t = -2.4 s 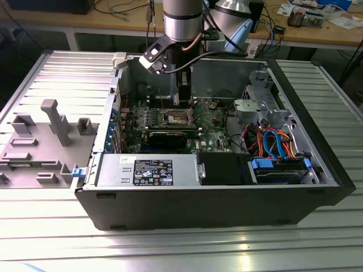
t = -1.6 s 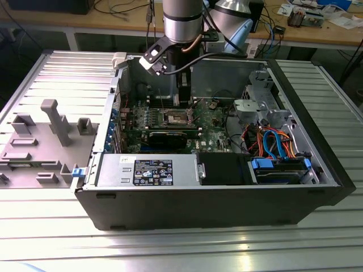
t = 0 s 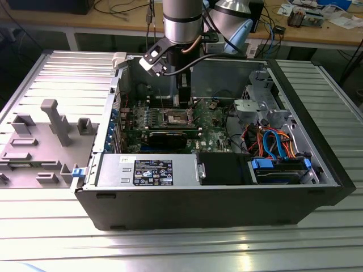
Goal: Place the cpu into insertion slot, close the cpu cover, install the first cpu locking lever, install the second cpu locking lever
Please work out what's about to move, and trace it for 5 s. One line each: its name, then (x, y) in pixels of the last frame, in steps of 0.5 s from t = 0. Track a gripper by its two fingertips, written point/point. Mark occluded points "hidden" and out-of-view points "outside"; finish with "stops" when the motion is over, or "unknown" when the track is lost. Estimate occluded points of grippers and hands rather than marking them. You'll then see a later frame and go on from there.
silver cpu chip: (183, 101) (183, 101) (183, 102) (182, 104) (182, 106) (181, 107) (181, 107) (181, 108) (181, 108) (180, 109) (179, 111)
gripper: (183, 108)/(182, 97) (183, 108)/(182, 97) (183, 109)/(182, 98) (183, 111)/(182, 100) (182, 113)/(182, 102) (182, 114)/(181, 103) (182, 114)/(181, 103) (182, 114)/(181, 103) (182, 115)/(181, 104) (180, 117)/(180, 106) (179, 119)/(178, 108)

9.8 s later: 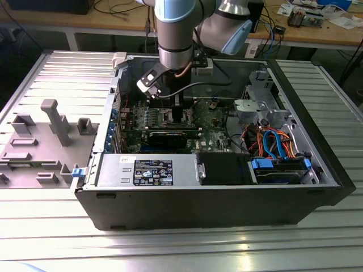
gripper: (177, 122)/(177, 110) (177, 120)/(176, 111) (176, 117)/(176, 115) (176, 116)/(176, 115) stops

